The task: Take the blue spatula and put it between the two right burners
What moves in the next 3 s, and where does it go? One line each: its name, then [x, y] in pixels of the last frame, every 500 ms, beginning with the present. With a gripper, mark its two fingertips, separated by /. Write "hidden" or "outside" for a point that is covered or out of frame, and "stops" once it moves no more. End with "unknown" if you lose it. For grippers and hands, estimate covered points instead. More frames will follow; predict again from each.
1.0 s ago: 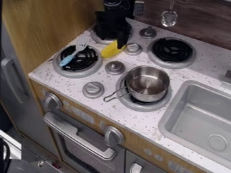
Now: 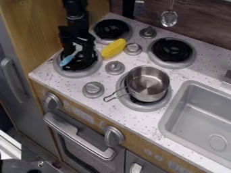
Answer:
blue-handled spatula: [74, 53] [74, 53] [83, 48] [104, 38] [141, 36] [165, 45] [176, 56]
black robot gripper: [69, 55]/[88, 61] [64, 61]/[80, 66] [73, 57]/[84, 60] [93, 45]/[101, 48] [127, 43]/[134, 47] [150, 51]/[158, 55] [159, 58]/[167, 63]

